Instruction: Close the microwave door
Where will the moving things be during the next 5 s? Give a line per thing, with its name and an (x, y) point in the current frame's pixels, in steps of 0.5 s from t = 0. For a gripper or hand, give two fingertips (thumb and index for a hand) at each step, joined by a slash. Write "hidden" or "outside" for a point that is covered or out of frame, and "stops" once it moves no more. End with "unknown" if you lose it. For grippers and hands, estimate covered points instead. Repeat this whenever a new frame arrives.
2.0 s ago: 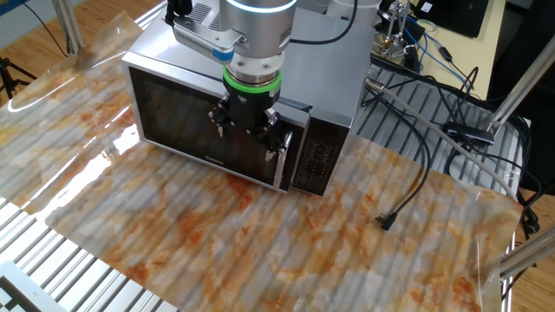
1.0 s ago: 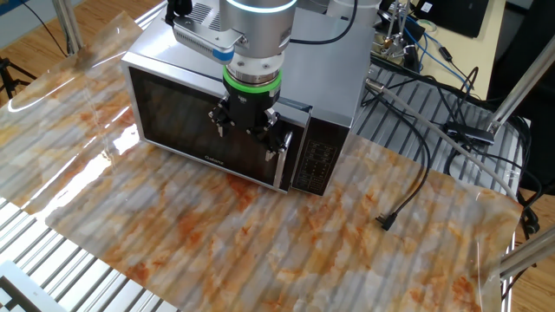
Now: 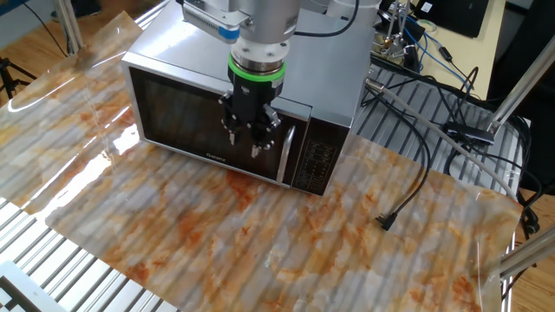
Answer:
robot gripper: (232, 144)/(253, 157) (242, 151)/(246, 153) (242, 151)/(246, 153) (242, 151)/(246, 153) (242, 151)/(246, 154) (242, 152)/(246, 154) (242, 152)/(246, 154) (242, 152)/(246, 154) (237, 162)/(241, 165) (219, 180)/(223, 183) (201, 194)/(204, 196)

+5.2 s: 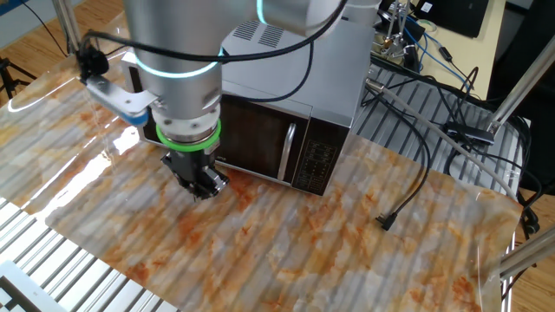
robot gripper: (193, 199)/(197, 201) (191, 198)/(195, 200) (184, 206)/(187, 209) (183, 211)/(186, 213) stops
human hand: outside outside (243, 195)/(273, 185) (261, 167)/(291, 158) (267, 172)/(285, 163) (255, 188)/(271, 178) (232, 208)/(256, 198) outside outside outside (236, 218)/(269, 205)

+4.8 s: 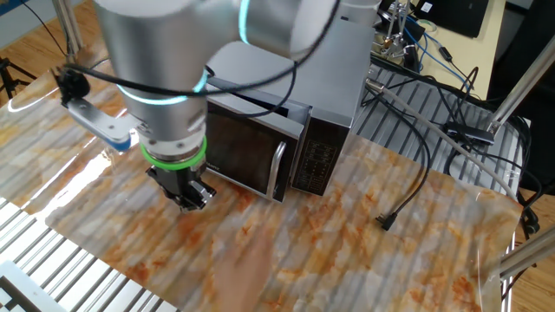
microwave door: (211, 132) (211, 132) (206, 138) stops
robot gripper: (181, 211)/(186, 212) (179, 209)/(183, 211) (175, 207)/(179, 208) (173, 205)/(177, 207) (175, 205)/(179, 207) (176, 204)/(179, 206) (183, 202)/(186, 204) (192, 199)/(195, 202) (211, 191)/(214, 193) (225, 184)/(230, 186) (235, 177)/(239, 179)
human hand: (229, 234)/(263, 224) (245, 194)/(279, 177) (236, 216)/(266, 198) outside outside outside outside outside outside outside outside

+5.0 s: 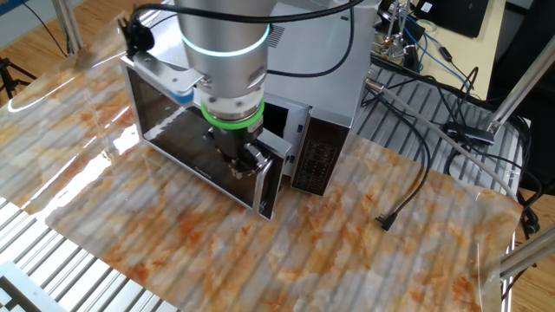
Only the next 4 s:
microwave door: (204, 141) (207, 135) (212, 128) (213, 125) stops
robot gripper: (235, 177)/(239, 179) (243, 170)/(247, 172) (252, 161)/(257, 164) (256, 155)/(260, 158) (257, 151)/(261, 153) (256, 148)/(260, 151) (250, 153)/(255, 156) (237, 169)/(241, 171) (226, 181)/(231, 184)

